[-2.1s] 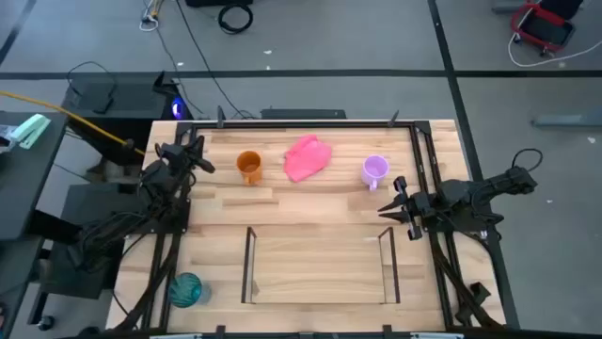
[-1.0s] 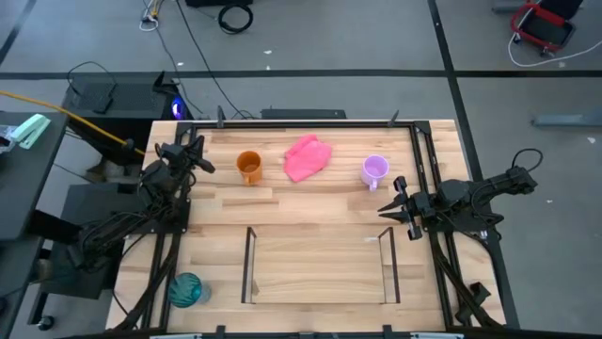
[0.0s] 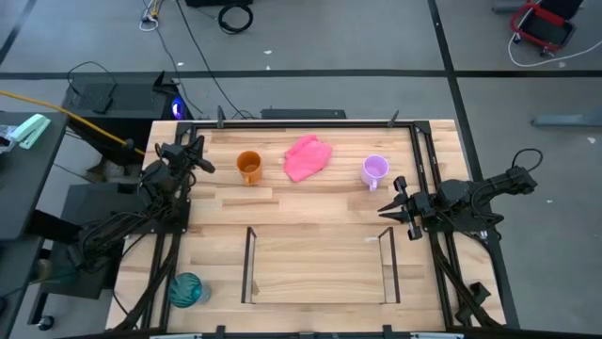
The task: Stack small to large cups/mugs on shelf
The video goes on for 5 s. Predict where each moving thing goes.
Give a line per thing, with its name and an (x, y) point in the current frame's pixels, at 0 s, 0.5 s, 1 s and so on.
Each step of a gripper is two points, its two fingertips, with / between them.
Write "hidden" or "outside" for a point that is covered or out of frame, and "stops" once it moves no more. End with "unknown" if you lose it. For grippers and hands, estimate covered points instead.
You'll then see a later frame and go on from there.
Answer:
robot's left gripper: (203, 136)/(204, 137) (203, 136)/(204, 137) (203, 136)/(204, 137) (205, 138)/(206, 138) (214, 142)/(214, 142) (176, 143)/(176, 144) (162, 147)/(162, 147) (158, 158)/(158, 158) (171, 169)/(171, 170) (167, 181)/(167, 181) (152, 174)/(152, 175)
robot's right gripper: (379, 215)/(378, 211) (379, 215)/(378, 211) (379, 215)/(378, 211) (379, 214)/(378, 211) (379, 214)/(378, 211) (379, 214)/(378, 211) (381, 211)/(380, 208) (389, 200)/(388, 196) (391, 190)/(390, 186) (391, 189)/(390, 186) (384, 197)/(383, 194)

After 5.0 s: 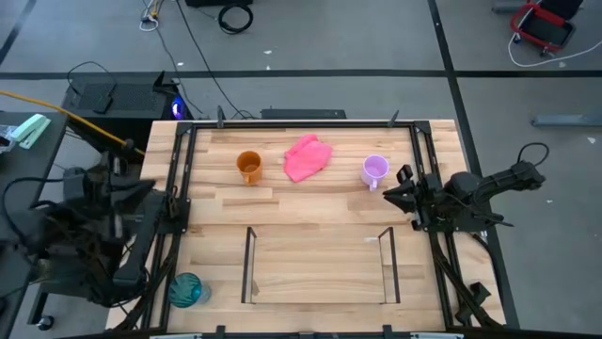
robot's left gripper: (152, 174)/(152, 175) (150, 129)/(151, 129) (170, 121)/(170, 121) (191, 122)/(191, 122) (218, 148)/(218, 148) (240, 192)/(240, 192) (236, 223)/(236, 223) (219, 228)/(219, 228) (200, 248)/(200, 248) (180, 270)/(180, 271) (173, 277)/(176, 279)
robot's right gripper: (384, 197)/(383, 194) (379, 206)/(378, 203) (376, 212)/(375, 209) (375, 213)/(373, 210) stops

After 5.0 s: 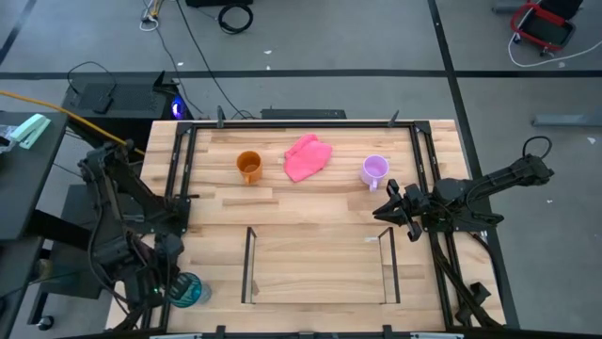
teal translucent cup: (187, 290) (187, 290) (187, 290) (188, 290) (190, 289) (193, 290) (196, 292) (206, 292) (226, 272) (254, 252) (277, 255)
robot's left gripper: (173, 277)/(176, 279) (174, 274)/(180, 278) (175, 275)/(182, 280) (178, 276)/(185, 281) (180, 277)/(182, 279) (187, 286)/(187, 286) (185, 281)/(186, 282) (194, 278)/(194, 278) (206, 251)/(206, 252) (240, 228)/(240, 228) (272, 237)/(272, 237)

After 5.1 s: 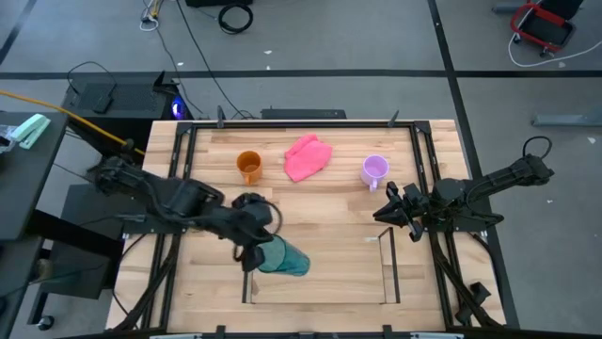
robot's left gripper: (272, 237)/(272, 238) (269, 243)/(269, 244) (268, 242)/(268, 243) (273, 245)/(273, 245) (273, 246)/(274, 247) (277, 246)/(278, 248) (275, 247)/(276, 251) (274, 248)/(276, 253) (273, 250)/(275, 257) (271, 242)/(273, 250) (256, 177)/(260, 184)

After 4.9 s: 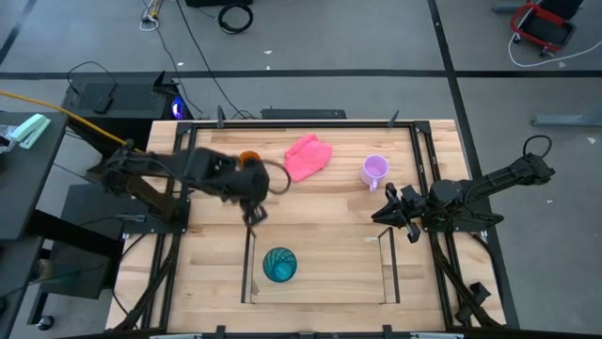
orange mug: (249, 167) (249, 167) (249, 167) (249, 167) (249, 167) (249, 167) (249, 167) (252, 166) (259, 164) (277, 169) (293, 191)
robot's left gripper: (257, 191)/(260, 198) (245, 135)/(249, 139) (240, 138)/(243, 141) (239, 145)/(244, 149) (247, 147)/(250, 152) (248, 151)/(250, 156) (248, 151)/(249, 155) (249, 153)/(249, 154) (254, 152)/(255, 152) (276, 153)/(276, 154) (291, 176)/(291, 177)

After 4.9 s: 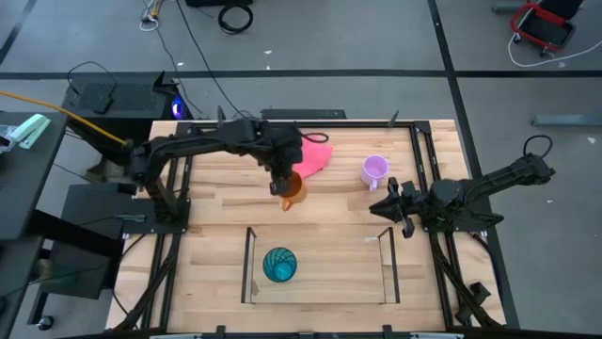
orange mug: (292, 189) (301, 200) (310, 204) (319, 208) stops
robot's left gripper: (289, 173)/(289, 173) (300, 185)/(300, 186) (315, 196)/(315, 197) (317, 193)/(318, 193) (315, 198)/(315, 198) (314, 198)/(315, 199) (314, 196)/(316, 201) (319, 186)/(321, 193) (286, 158)/(288, 164) (247, 129)/(250, 136) (221, 139)/(225, 144)
robot's right gripper: (370, 211)/(369, 208) (370, 207)/(369, 204) (369, 208)/(369, 205) (369, 208)/(369, 205) (369, 208)/(369, 206) (369, 209)/(369, 206) (369, 209)/(369, 206) (370, 204)/(370, 202) (375, 198)/(374, 195) (375, 198)/(374, 195) (374, 188)/(374, 185)

